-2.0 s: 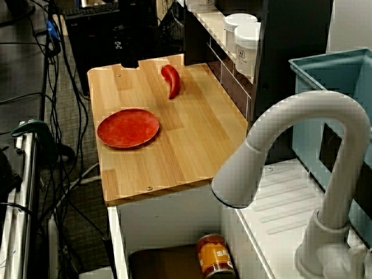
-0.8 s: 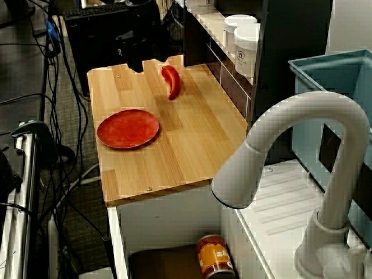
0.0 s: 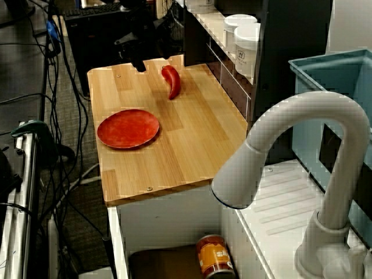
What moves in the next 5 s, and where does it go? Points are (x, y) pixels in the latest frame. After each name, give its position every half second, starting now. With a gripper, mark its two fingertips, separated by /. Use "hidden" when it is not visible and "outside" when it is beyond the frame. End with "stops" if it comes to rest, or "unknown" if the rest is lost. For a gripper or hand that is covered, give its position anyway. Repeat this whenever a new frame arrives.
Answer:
red chili pepper: (173, 81) (173, 81) (173, 81) (173, 81) (172, 82) (171, 83) (161, 70) (144, 72) (129, 82) (117, 96) (128, 105)
black robot gripper: (142, 71)/(167, 59) (158, 73)/(183, 64) (160, 75)/(185, 67) (159, 77)/(184, 70) (160, 81)/(182, 75) (161, 84)/(179, 79) (152, 74)/(170, 69) (135, 76)/(154, 72) (120, 85)/(141, 81) (107, 98)/(130, 94) (110, 96)/(136, 91)

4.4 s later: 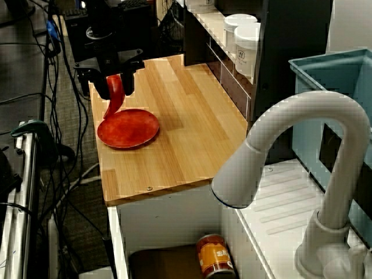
red chili pepper: (115, 95) (126, 103) (137, 112) (146, 119) (146, 119) (146, 119) (141, 124) (137, 128) (135, 130) (134, 130) (135, 122)
black robot gripper: (106, 99)/(128, 95) (110, 97)/(135, 91) (113, 94)/(141, 88) (115, 90)/(145, 82) (115, 88)/(143, 80) (120, 100)/(145, 90) (119, 119)/(146, 108) (117, 130)/(145, 119) (116, 136)/(144, 123) (117, 140)/(146, 126) (121, 131)/(146, 119)

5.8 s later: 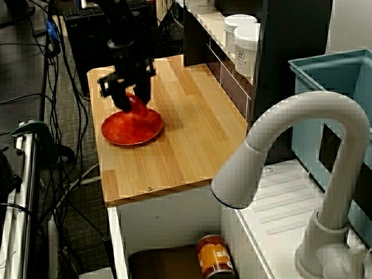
red chili pepper: (136, 106) (143, 71) (160, 65) (153, 72) (142, 70) (147, 74) (153, 78) (159, 84) (156, 89) (151, 94) (148, 99)
black robot gripper: (126, 112)/(144, 104) (134, 79)/(150, 70) (149, 71)/(163, 62) (143, 78)/(156, 68) (132, 77)/(147, 66) (137, 81)/(151, 70) (142, 84)/(155, 74) (147, 91)/(160, 80) (137, 86)/(152, 72) (122, 72)/(137, 59) (113, 64)/(126, 53)

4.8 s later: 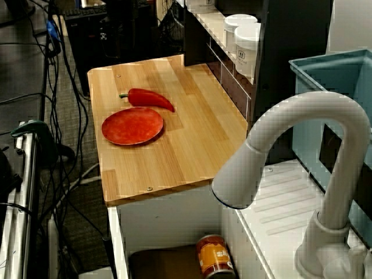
black robot gripper: (113, 62)/(127, 51) (115, 69)/(127, 59) (121, 82)/(132, 72) (127, 87)/(136, 76) (132, 92)/(141, 79) (137, 97)/(147, 83) (141, 105)/(152, 89) (142, 101)/(152, 85) (146, 102)/(156, 87) (148, 106)/(157, 92) (151, 109)/(159, 96)

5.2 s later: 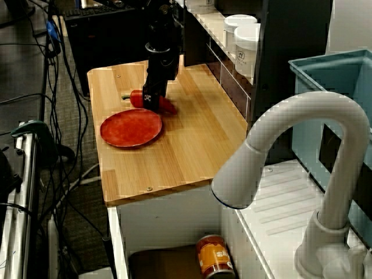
red chili pepper: (151, 101) (142, 96) (135, 81) (129, 78) (124, 86) (122, 101) (130, 121) stops
black robot gripper: (152, 111)/(160, 98) (142, 104)/(152, 92) (134, 91)/(146, 80) (125, 88)/(141, 80) (116, 96)/(136, 90) (114, 109)/(135, 104) (119, 112)/(144, 103) (120, 89)/(144, 79) (121, 71)/(142, 61) (120, 63)/(137, 54) (119, 65)/(135, 55)

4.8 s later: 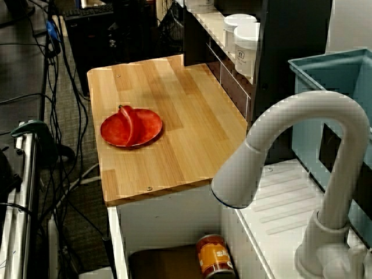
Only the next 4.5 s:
red chili pepper: (130, 124) (130, 124) (130, 124) (130, 124) (130, 124) (130, 124) (130, 124) (131, 123) (134, 121) (137, 120)
black robot gripper: (120, 64)/(135, 54) (117, 68)/(135, 58) (111, 86)/(135, 75) (109, 105)/(138, 93) (110, 118)/(141, 107) (113, 123)/(145, 113) (117, 128)/(151, 121) (123, 133)/(154, 126) (126, 130)/(151, 125) (129, 128)/(148, 124)

